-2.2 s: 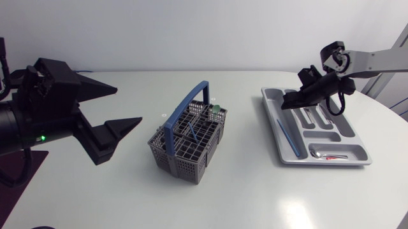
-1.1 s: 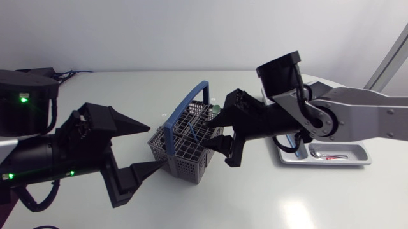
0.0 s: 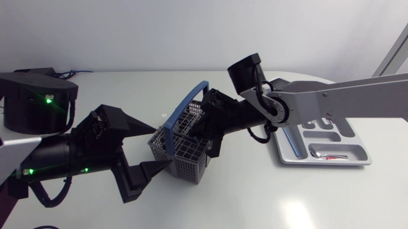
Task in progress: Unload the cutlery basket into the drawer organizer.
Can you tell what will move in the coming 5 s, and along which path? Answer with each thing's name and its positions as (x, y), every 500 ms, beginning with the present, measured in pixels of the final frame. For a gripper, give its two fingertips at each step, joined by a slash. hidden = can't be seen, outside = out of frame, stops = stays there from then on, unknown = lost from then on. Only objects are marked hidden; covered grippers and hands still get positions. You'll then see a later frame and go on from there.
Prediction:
blue chopstick: (197, 140) (196, 135) (203, 114) (265, 99) (287, 118) (292, 137) (285, 139) stops
small metal spoon: hidden hidden (205, 125) (205, 125) (205, 125) (205, 125) (205, 125) (204, 126) (203, 131) (201, 136) (201, 136)
green plastic spoon: hidden hidden (213, 121) (213, 121) (213, 121) (213, 121) (213, 121) (212, 122) (214, 129) (215, 135) (215, 135)
robot's left gripper: (156, 136)/(172, 169) (156, 136)/(172, 169) (156, 136)/(172, 170) (154, 139)/(170, 173) (147, 141)/(164, 175) (140, 140)/(157, 174) (132, 148)/(151, 174) (136, 144)/(155, 165) (132, 130)/(152, 148) (124, 121)/(142, 139) (140, 91)/(152, 130)
robot's right gripper: (189, 135)/(189, 133) (190, 129)/(191, 128) (194, 104)/(195, 103) (268, 76)/(268, 75) (287, 108)/(287, 108) (282, 121)/(284, 121) (255, 96)/(269, 92) (217, 109)/(231, 105) (223, 118)/(239, 113) (228, 132)/(244, 125) (237, 123)/(255, 113)

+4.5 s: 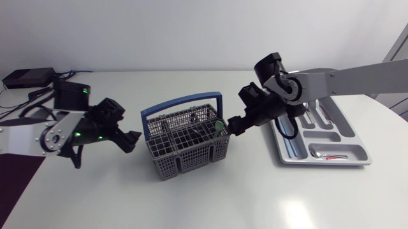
small metal spoon: (201, 136) (201, 136) (201, 136) hidden hidden hidden hidden hidden (201, 127) (215, 118) (233, 118)
robot's left gripper: (124, 121)/(142, 139) (140, 91)/(152, 130) (188, 112)/(182, 150) (201, 125)/(189, 153) (202, 127)/(193, 145) (200, 129)/(195, 138) (197, 134)/(197, 136) (193, 130)/(193, 130) (189, 115)/(189, 115) (187, 107)/(187, 107) (219, 105)/(219, 106)
robot's right gripper: (228, 132)/(244, 125) (237, 123)/(255, 113) (242, 135)/(259, 121) (241, 138)/(258, 122) (243, 142)/(259, 126) (242, 140)/(258, 123) (241, 141)/(257, 124) (238, 140)/(254, 122) (239, 139)/(256, 119) (246, 142)/(267, 118) (245, 135)/(270, 105)

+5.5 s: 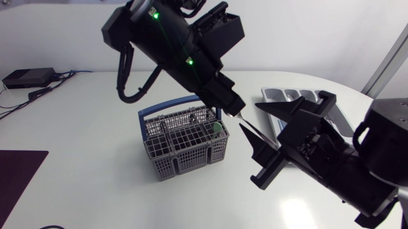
small metal spoon: (251, 127) (249, 124) (250, 124) (261, 128) (287, 136) (313, 144) (329, 150) (330, 154) stops
robot's left gripper: (229, 113)/(229, 113) (226, 113)/(226, 113) (226, 113)/(227, 113) (221, 96)/(237, 106) (206, 78)/(224, 92) (216, 98)/(219, 125) (218, 113)/(210, 138) (219, 117)/(208, 138) (222, 118)/(211, 136) (221, 126)/(213, 140) (217, 131)/(215, 135)
robot's right gripper: (239, 126)/(256, 105) (238, 122)/(244, 115) (241, 119)/(241, 118) (248, 123)/(248, 123) (281, 131)/(282, 131) (307, 148)/(307, 147) (329, 152)/(329, 151) (330, 153)/(330, 148) (323, 160)/(324, 142) (302, 168)/(305, 146) (297, 169)/(301, 145)

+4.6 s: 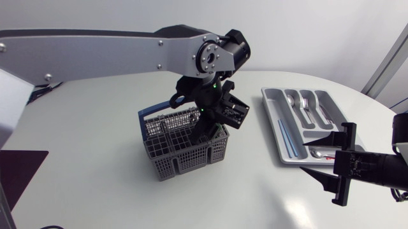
green plastic spoon: (214, 137) (213, 137) (214, 132) (217, 119) (230, 113) (240, 110) (241, 115) (242, 119) (249, 120) (281, 128) (318, 143)
robot's left gripper: (221, 127)/(214, 138) (216, 132)/(215, 134) (215, 129)/(215, 130) (220, 110)/(220, 110) (229, 83)/(229, 83) (229, 95)/(229, 95) (227, 106)/(227, 106) (227, 108)/(227, 108) (225, 105)/(229, 107) (196, 73)/(219, 81) (145, 83)/(168, 90)
robot's right gripper: (299, 169)/(302, 146) (297, 168)/(302, 144) (293, 168)/(300, 142) (290, 168)/(299, 140) (273, 160)/(289, 131) (254, 141)/(275, 115) (236, 130)/(252, 110) (232, 119)/(237, 112) (233, 116)/(235, 113) (261, 121)/(262, 118) (304, 152)/(304, 150)

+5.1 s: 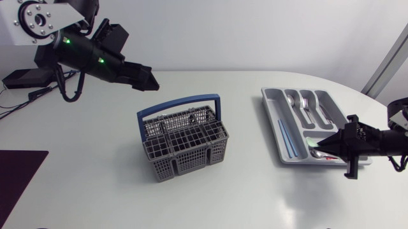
gray cutlery basket with blue handle: (184, 139) (184, 139) (184, 139) (185, 140) (185, 140) (185, 138) (188, 130) (189, 123) stops
green plastic spoon: (326, 147) (340, 151) (334, 155) stops
robot's left gripper: (138, 87)/(160, 93) (125, 102)/(147, 109) (119, 104)/(142, 112) (118, 116)/(141, 125) (103, 122)/(126, 132) (121, 135)/(141, 147) (132, 117)/(151, 128) (135, 112)/(154, 123) (135, 112)/(154, 123) (111, 101)/(134, 112) (83, 83)/(111, 95)
robot's right gripper: (313, 150)/(313, 148) (329, 152)/(329, 151) (328, 154)/(327, 145) (287, 132)/(291, 109) (243, 146)/(250, 126) (229, 134)/(241, 117) (227, 139)/(238, 121) (225, 131)/(238, 115) (228, 129)/(242, 112) (242, 117)/(259, 98) (265, 100)/(288, 81)

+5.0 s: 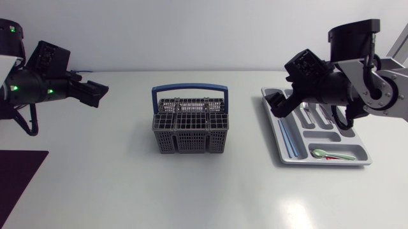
robot's left gripper: (84, 82)/(112, 94) (68, 87)/(100, 101) (54, 88)/(90, 105) (51, 110)/(89, 125) (52, 135)/(89, 141) (54, 143)/(89, 145) stops
robot's right gripper: (263, 100)/(286, 81) (279, 102)/(307, 83) (294, 104)/(329, 86) (316, 112)/(358, 98) (321, 129)/(362, 122) (320, 142)/(357, 141) stops

